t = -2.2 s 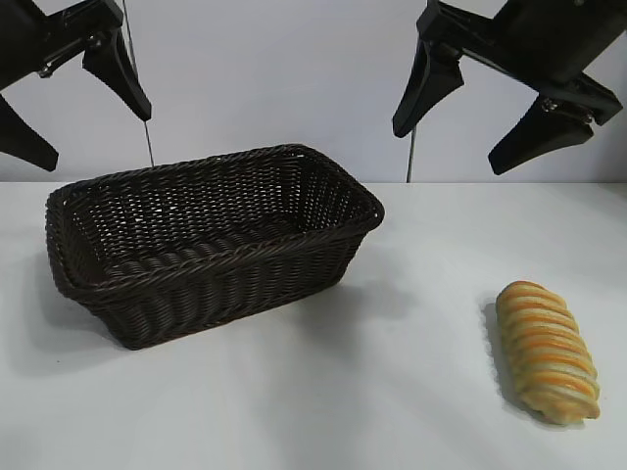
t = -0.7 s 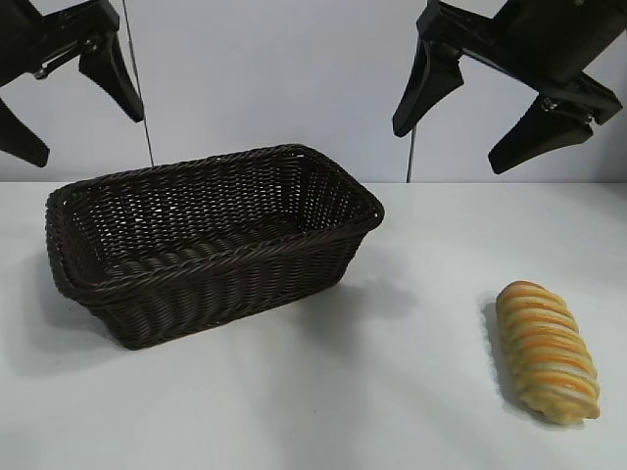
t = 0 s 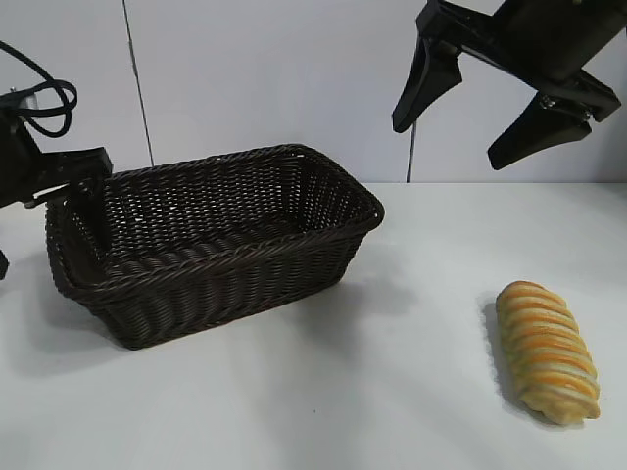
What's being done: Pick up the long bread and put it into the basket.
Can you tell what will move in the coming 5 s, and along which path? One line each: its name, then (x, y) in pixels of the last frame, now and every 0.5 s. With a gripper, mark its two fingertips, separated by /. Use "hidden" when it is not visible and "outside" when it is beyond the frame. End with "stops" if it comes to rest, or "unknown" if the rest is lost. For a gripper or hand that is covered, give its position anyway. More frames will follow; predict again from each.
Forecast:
dark wicker basket: (212, 244) (222, 225) (232, 206) (264, 200) (295, 231) (293, 259) stops
left gripper: (3, 276)/(104, 253) (43, 252)/(113, 236) (83, 227)/(122, 220) (132, 214)/(152, 211) (163, 238)/(183, 235) (132, 253)/(199, 255) outside outside outside outside outside

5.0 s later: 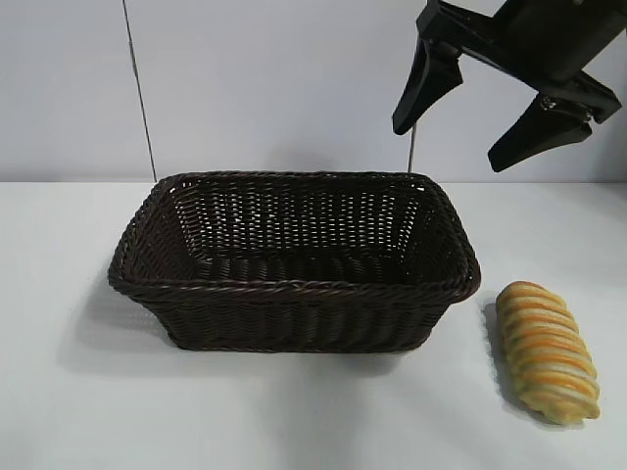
long striped bread: (547, 352) (547, 352) (547, 352) (547, 352) (547, 352) (547, 352) (547, 352) (546, 353) (559, 257) (550, 157) (440, 148)
right gripper: (397, 133)/(494, 169) (398, 129)/(495, 165) (402, 93)/(499, 130) outside outside (580, 229)/(625, 234) (530, 301)/(612, 312) (519, 349)/(577, 352) (543, 255)/(570, 256) (533, 154)/(560, 155) (429, 152)/(447, 143)

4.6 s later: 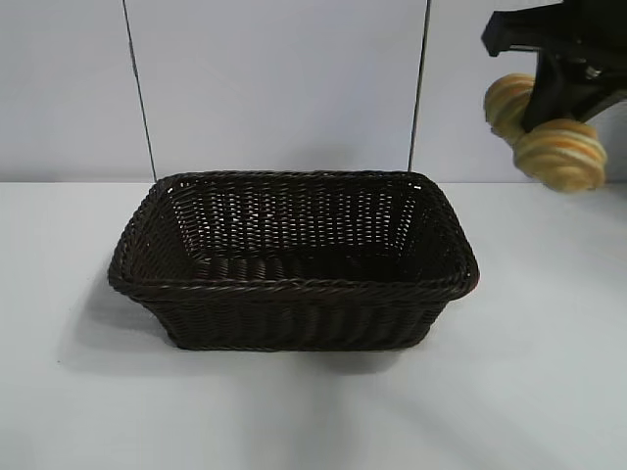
long striped bread: (544, 133) (400, 154) (353, 185) (338, 207) (309, 271) (311, 270) stops
right gripper: (527, 130)/(555, 131) (391, 160)/(406, 148) (346, 194)/(359, 180) (327, 223)/(343, 204) (321, 193)/(348, 182) (402, 110)/(470, 100) (463, 47)/(562, 38) outside outside outside outside

